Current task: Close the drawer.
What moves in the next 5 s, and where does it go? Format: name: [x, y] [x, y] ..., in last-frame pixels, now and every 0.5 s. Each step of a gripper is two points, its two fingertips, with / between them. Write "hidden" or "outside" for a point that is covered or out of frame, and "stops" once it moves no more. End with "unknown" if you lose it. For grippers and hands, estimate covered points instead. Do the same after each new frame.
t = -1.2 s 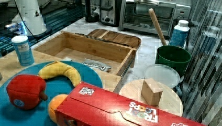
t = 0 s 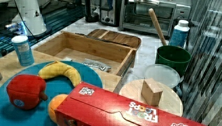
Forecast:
wooden drawer with black handle: [87, 57] [87, 57] [87, 57] [87, 57] [86, 57] [84, 59] [75, 70] [66, 80] hidden hidden hidden
robot gripper: [110, 9]/[111, 9] [114, 18]/[115, 18] [118, 26]/[119, 26] [116, 32]/[118, 32] [110, 38]/[112, 37] [105, 44]/[106, 42] [98, 51]/[100, 50] [92, 58]/[94, 57] [89, 61]/[90, 60] [86, 63]/[87, 62] [83, 65]/[85, 64]

